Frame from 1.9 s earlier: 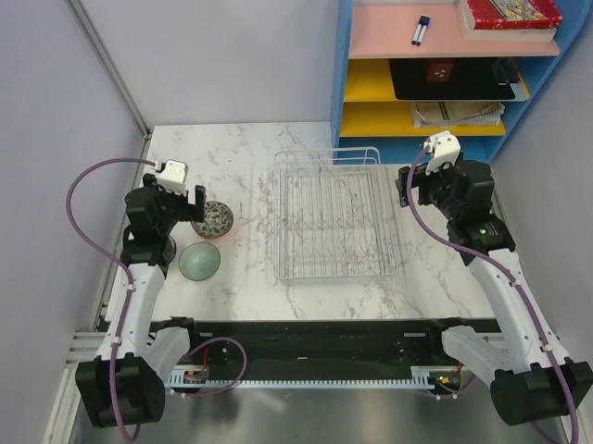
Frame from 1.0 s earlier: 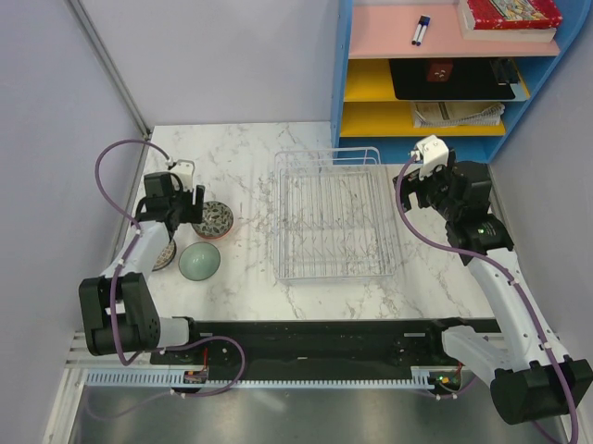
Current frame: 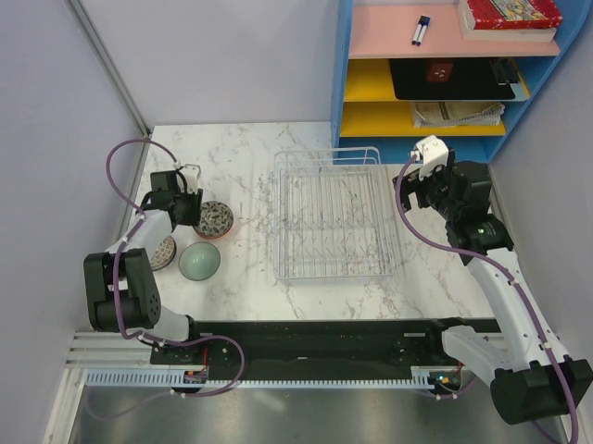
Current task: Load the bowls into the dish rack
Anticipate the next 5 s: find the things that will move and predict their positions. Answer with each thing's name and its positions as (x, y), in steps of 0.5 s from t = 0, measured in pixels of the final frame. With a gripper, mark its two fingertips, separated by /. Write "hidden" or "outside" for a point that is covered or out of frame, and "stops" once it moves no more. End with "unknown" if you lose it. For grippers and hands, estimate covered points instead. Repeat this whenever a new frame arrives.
dark floral bowl with pink outside: (213, 219) (213, 219) (213, 219) (213, 219) (212, 218) (223, 198) (268, 194) (292, 198) stops
robot's left gripper: (189, 215)/(200, 216) (194, 214)/(199, 215) (193, 213)/(199, 213) (193, 215)/(200, 216) (196, 211)/(196, 211) (199, 186)/(199, 186) (265, 175)/(265, 175) (293, 181)/(293, 181) stops
robot's right gripper: (396, 186)/(427, 168) (396, 186)/(427, 168) (395, 186)/(427, 168) (395, 186)/(427, 168) (395, 187)/(426, 169) (383, 173)/(413, 156) (345, 162)/(358, 154) (317, 190)/(325, 184) (310, 203)/(316, 199) (307, 209)/(311, 206) (307, 204)/(309, 203)

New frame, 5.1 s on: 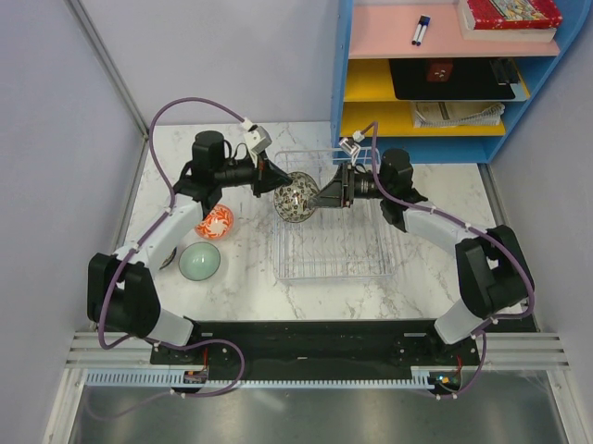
dark floral bowl with pink outside: (296, 197) (296, 196) (299, 200) (320, 185) hidden hidden (351, 178) (353, 180) stops
robot's left gripper: (293, 179)/(293, 179) (293, 177)/(293, 177) (289, 171)/(295, 184) (241, 162)/(254, 175) (215, 186)/(232, 199) (203, 199)/(221, 210) stops
robot's right gripper: (307, 204)/(309, 203) (309, 200)/(309, 200) (308, 203)/(312, 204) (322, 189)/(340, 184) (343, 197)/(363, 182) (351, 193)/(366, 175) (350, 191)/(362, 172) (350, 193)/(361, 174) (349, 193)/(361, 170) (343, 199)/(355, 174) (343, 195)/(356, 170)

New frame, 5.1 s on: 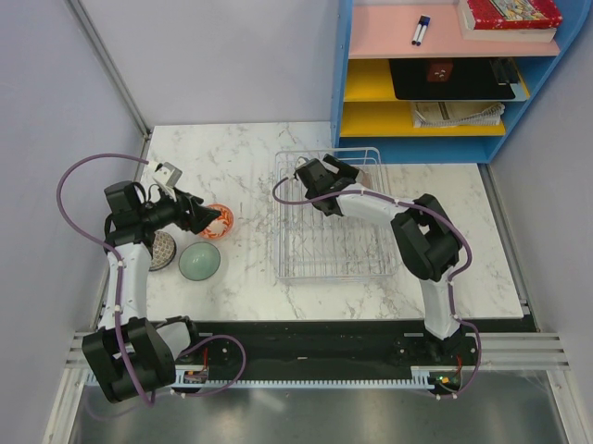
orange and white patterned bowl: (214, 222) (214, 222) (214, 222) (214, 222) (214, 222) (213, 224) (219, 219) (240, 202) (259, 208) (266, 211) (269, 212)
robot's left gripper: (203, 200)/(220, 211) (203, 200)/(220, 211) (199, 200)/(217, 210) (179, 212)/(204, 217) (185, 221)/(201, 224) (196, 226)/(200, 226) (200, 216)/(200, 216) (242, 190)/(242, 190) (252, 192)/(252, 192) (259, 194)/(259, 194) (263, 195)/(263, 195)
robot's right gripper: (343, 194)/(356, 169) (346, 182)/(360, 159) (349, 180)/(364, 158) (325, 170)/(348, 145) (320, 182)/(343, 156) (315, 192)/(335, 165) (309, 196)/(330, 170) (289, 202)/(308, 186) (291, 204)/(300, 201) (291, 201)/(293, 201) (290, 203)/(294, 203)

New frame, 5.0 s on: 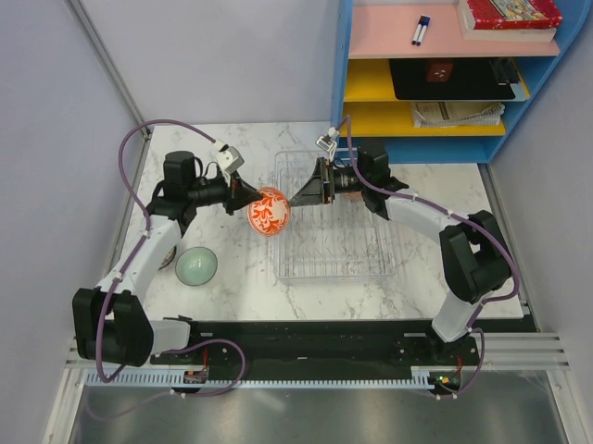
orange and white patterned bowl: (269, 212) (275, 214) (277, 212) (276, 212) (276, 221) (281, 216) (295, 202) (312, 198) hidden hidden hidden
robot's left gripper: (263, 195)/(263, 195) (271, 197)/(271, 197) (271, 194)/(271, 194) (271, 193)/(271, 193) (266, 181)/(277, 200) (214, 167)/(235, 188) (189, 199)/(212, 212) (191, 208)/(214, 220) stops
robot's right gripper: (290, 203)/(294, 203) (289, 204)/(293, 205) (287, 208)/(290, 209) (287, 208)/(289, 210) (287, 217)/(291, 219) (288, 214)/(296, 213) (298, 205)/(312, 200) (310, 203)/(328, 195) (309, 197)/(328, 186) (314, 193)/(329, 175) (318, 193)/(327, 172)

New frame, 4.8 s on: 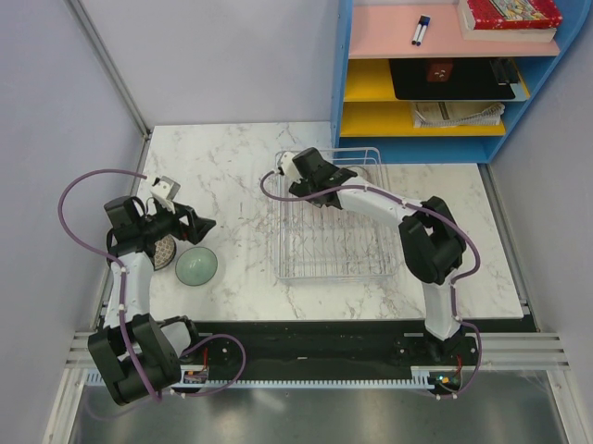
robot's left gripper: (192, 208)/(214, 221) (193, 209)/(215, 222) (194, 209)/(215, 222) (194, 209)/(215, 222) (194, 209)/(215, 222) (194, 209)/(215, 222) (193, 209)/(215, 222) (184, 213)/(208, 224) (186, 230)/(206, 245) (185, 236)/(200, 255) (188, 240)/(200, 258)
robot's right gripper: (319, 193)/(330, 172) (309, 194)/(315, 172) (306, 195)/(309, 173) (310, 200)/(312, 174) (308, 201)/(311, 173) (304, 201)/(307, 173) (304, 195)/(309, 167) (314, 184)/(326, 157) (322, 182)/(341, 155) (322, 190)/(340, 162) (320, 193)/(338, 165)

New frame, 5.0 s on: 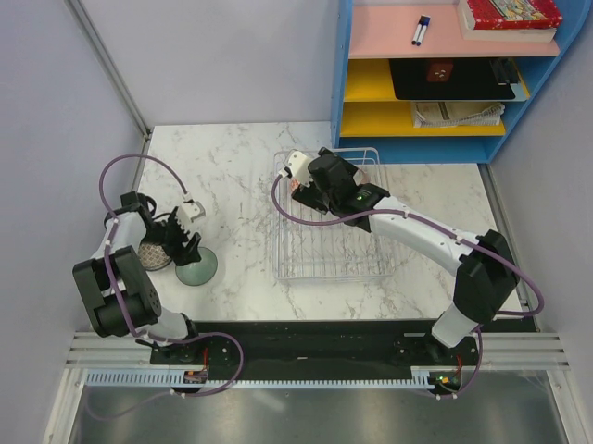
pale green bowl: (196, 266) (196, 266) (206, 264) (215, 236) (222, 227) (225, 231) (226, 231) (237, 221) (257, 217) (262, 217) (267, 217)
robot's left gripper: (189, 241)/(200, 258) (198, 248)/(202, 253) (204, 251)/(205, 252) (209, 214)/(209, 215) (219, 205)/(219, 206) (221, 211)/(222, 211) (223, 210)/(223, 211) (236, 201)/(236, 202) (254, 196)/(254, 197) (258, 194)/(258, 195) (264, 195)/(264, 196)
robot's right gripper: (320, 193)/(338, 165) (318, 196)/(336, 168) (318, 195)/(337, 168) (325, 196)/(342, 173) (322, 190)/(341, 169) (313, 179)/(331, 159) (300, 180)/(323, 159) (296, 174)/(319, 157) (279, 210)/(289, 203) (276, 214)/(283, 211) (275, 214)/(279, 212)

